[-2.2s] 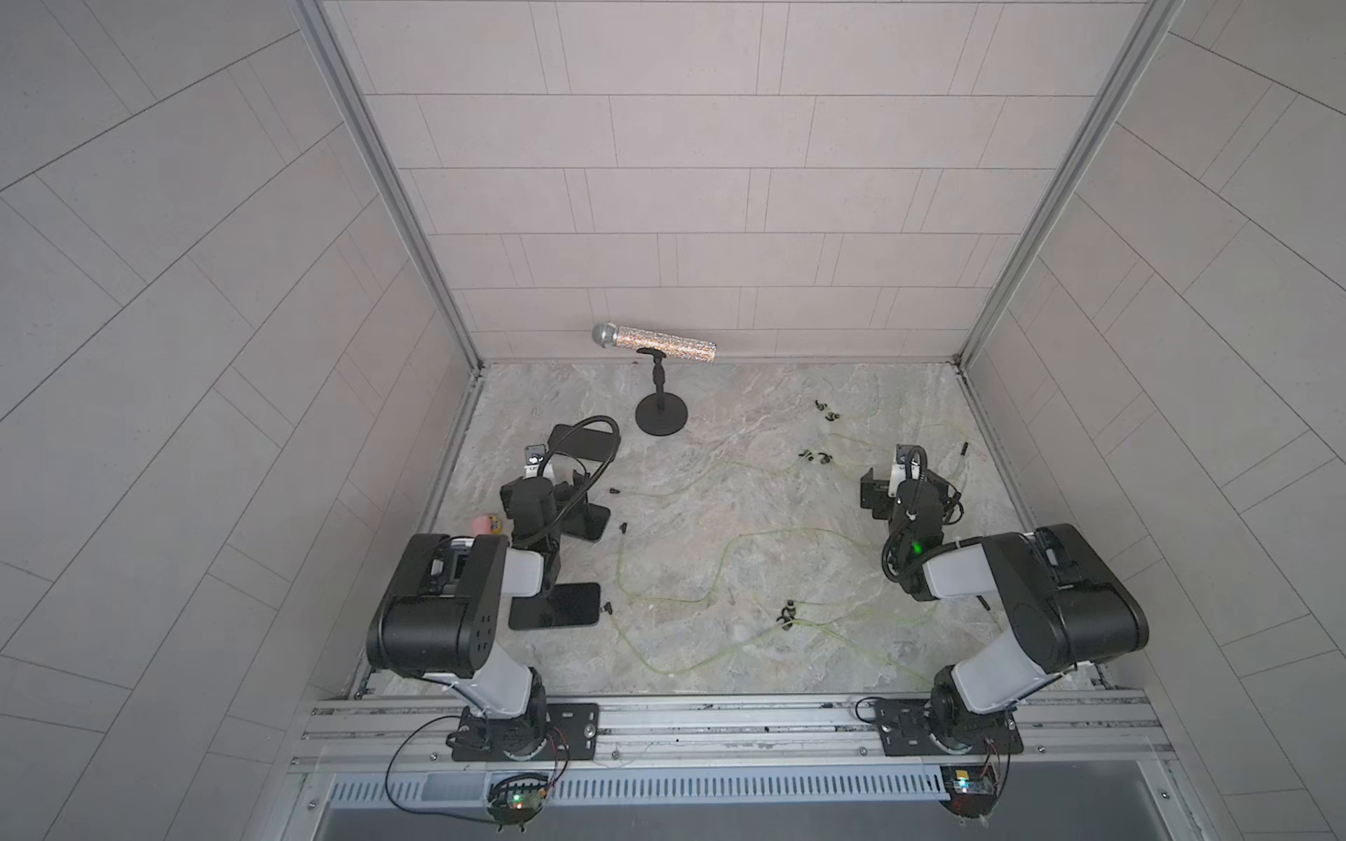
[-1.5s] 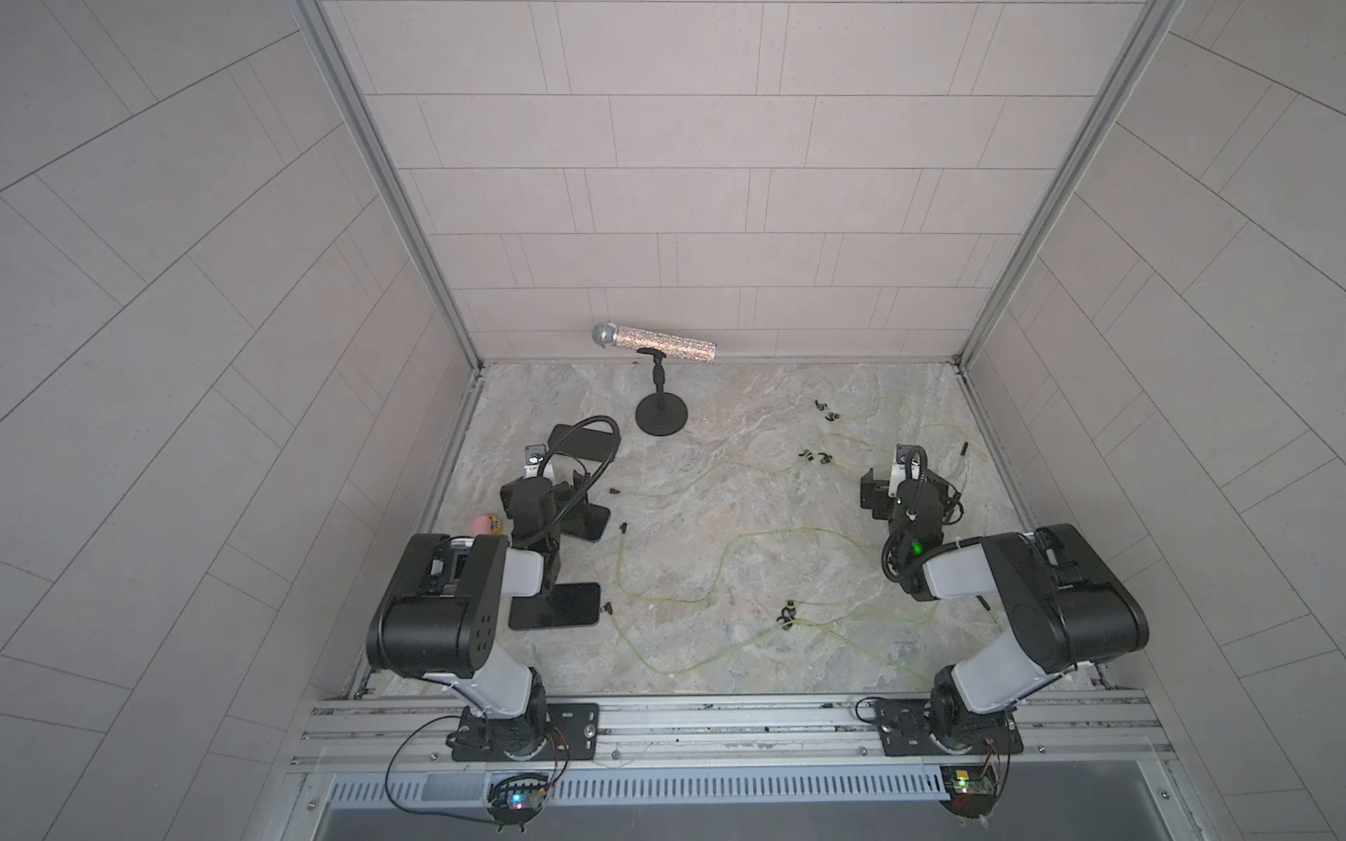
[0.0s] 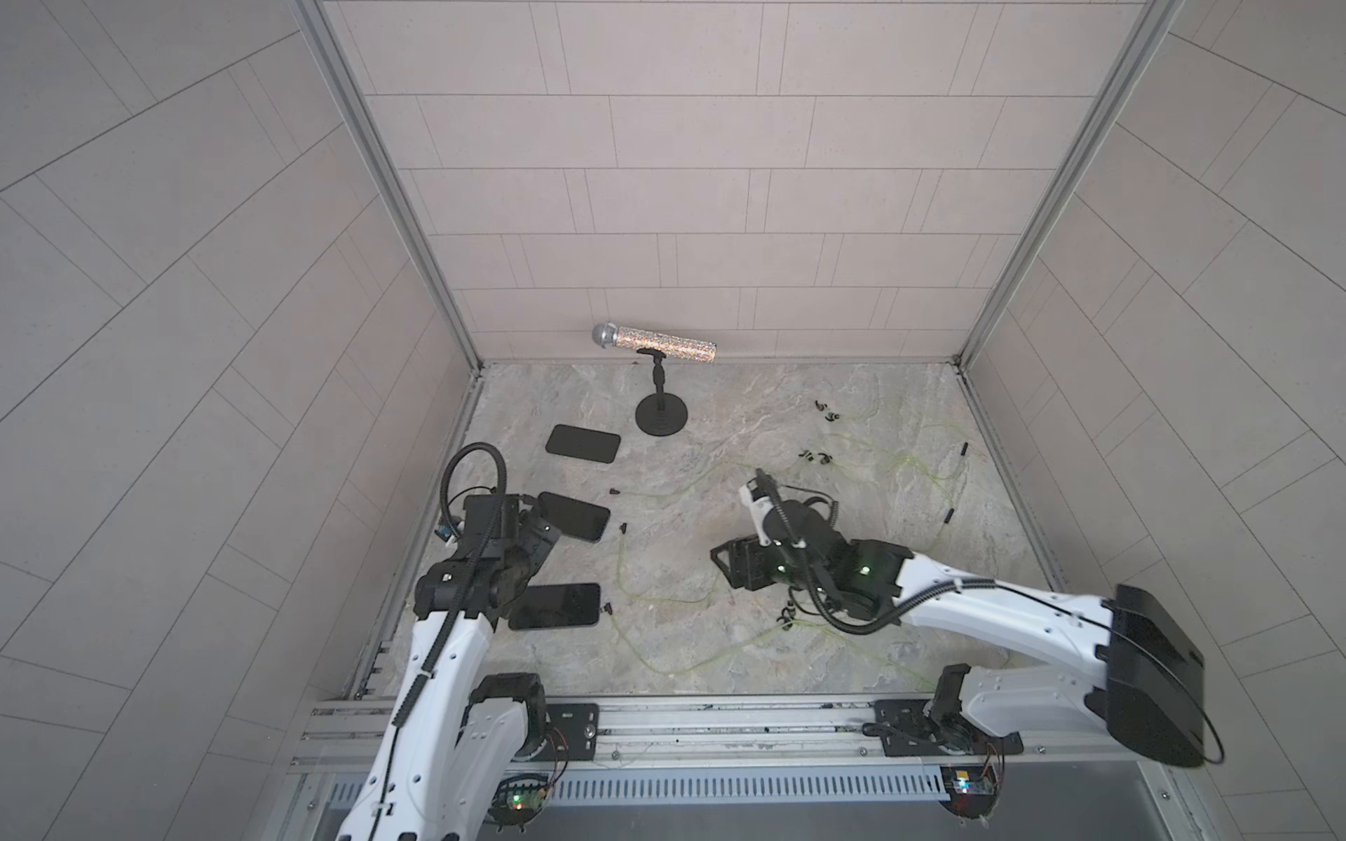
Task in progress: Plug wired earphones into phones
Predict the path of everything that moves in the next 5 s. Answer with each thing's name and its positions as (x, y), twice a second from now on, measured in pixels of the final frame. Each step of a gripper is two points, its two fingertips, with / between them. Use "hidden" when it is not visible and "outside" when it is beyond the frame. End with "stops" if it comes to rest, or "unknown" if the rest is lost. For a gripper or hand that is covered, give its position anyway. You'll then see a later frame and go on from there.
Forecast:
left gripper: (517, 568)/(551, 538) (511, 593)/(541, 553) (505, 618)/(532, 568) (501, 631)/(525, 575) (501, 633)/(524, 576) (501, 633)/(524, 576) (501, 633)/(524, 576) (501, 633)/(524, 576) (504, 641)/(531, 574) (515, 659)/(549, 574) (531, 644)/(556, 566)
right gripper: (728, 582)/(711, 553) (680, 598)/(667, 574) (633, 614)/(623, 595) (612, 618)/(604, 603) (609, 615)/(604, 603) (606, 613)/(603, 603) (604, 611)/(602, 603) (606, 609)/(604, 601) (617, 605)/(616, 596) (638, 599)/(638, 591) (635, 594)/(635, 586)

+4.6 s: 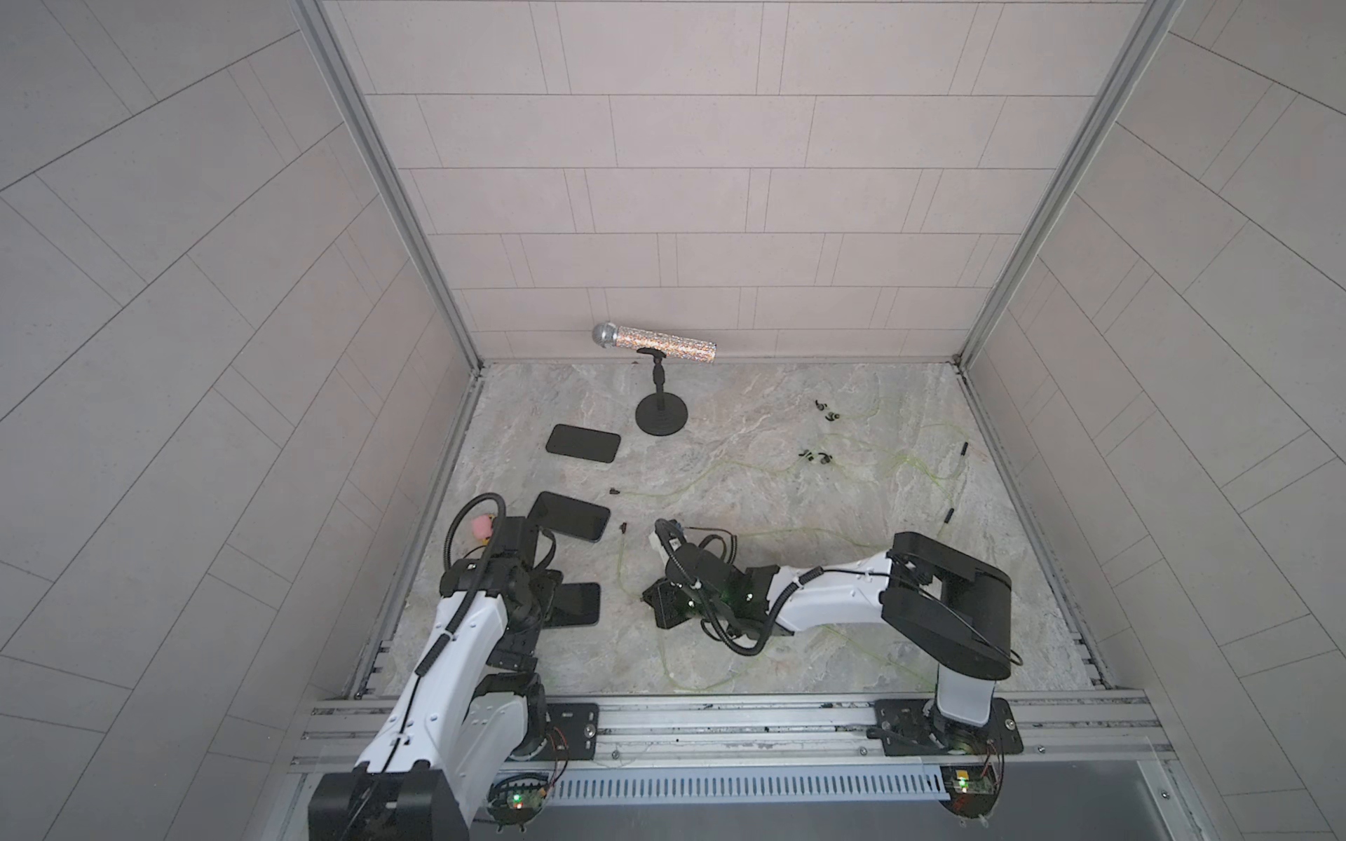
left gripper: (519, 662)/(551, 578) (534, 639)/(557, 563) (538, 633)/(559, 563) (541, 633)/(555, 576) (546, 634)/(558, 576) (548, 637)/(559, 577) (550, 641)/(563, 578) (557, 638)/(569, 576) (563, 630)/(573, 571) (568, 622)/(576, 566) (571, 621)/(578, 565)

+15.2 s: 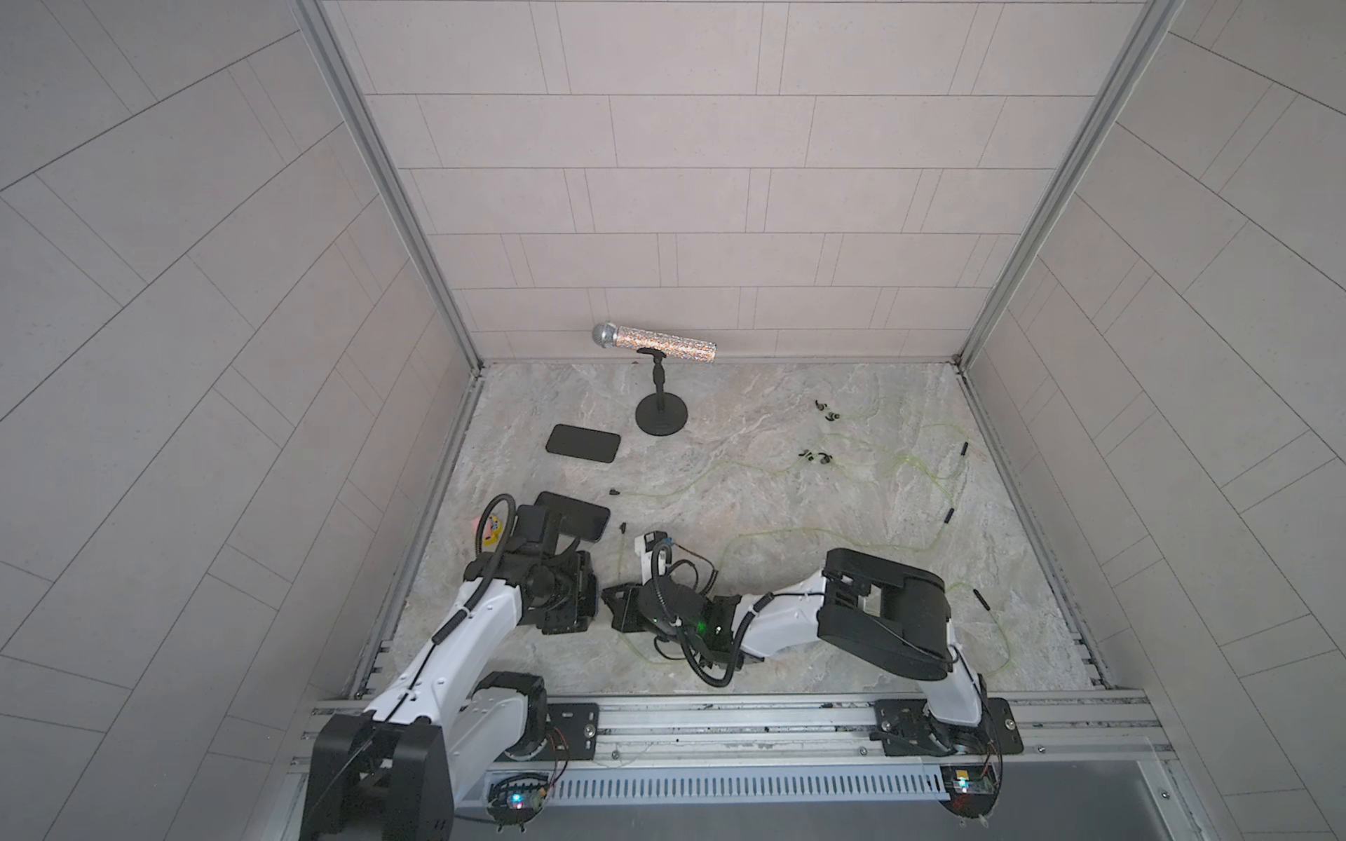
right gripper: (599, 597)/(602, 589) (597, 597)/(599, 589) (594, 597)/(596, 588) (591, 595)/(593, 587) (591, 595)/(593, 587) (591, 593)/(593, 584) (589, 591)/(591, 582) (594, 591)/(596, 582) (598, 591)/(600, 582) (605, 591)/(607, 582) (628, 581)/(625, 567)

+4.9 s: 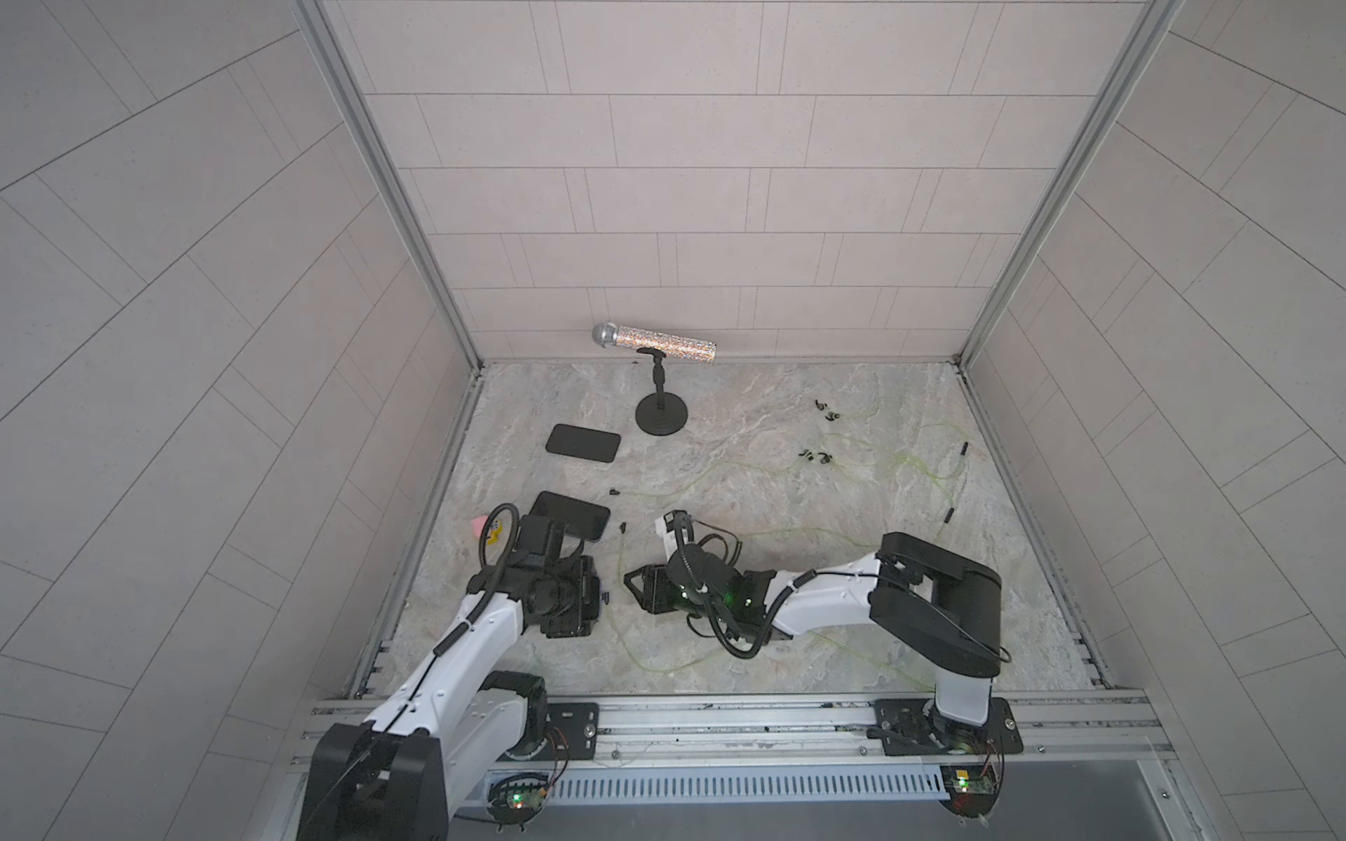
left gripper: (578, 631)/(585, 568) (570, 638)/(583, 561) (539, 637)/(564, 551) (530, 642)/(559, 554) (530, 643)/(559, 555) (530, 643)/(559, 555) (531, 589)/(571, 512) (537, 558)/(576, 489) (545, 542)/(576, 481) stops
right gripper: (627, 587)/(625, 574) (632, 557)/(626, 541) (625, 546)/(622, 524) (617, 541)/(617, 520) (615, 539)/(616, 521) (614, 534)/(616, 526) (626, 542)/(627, 533) (633, 546)/(633, 538) stops

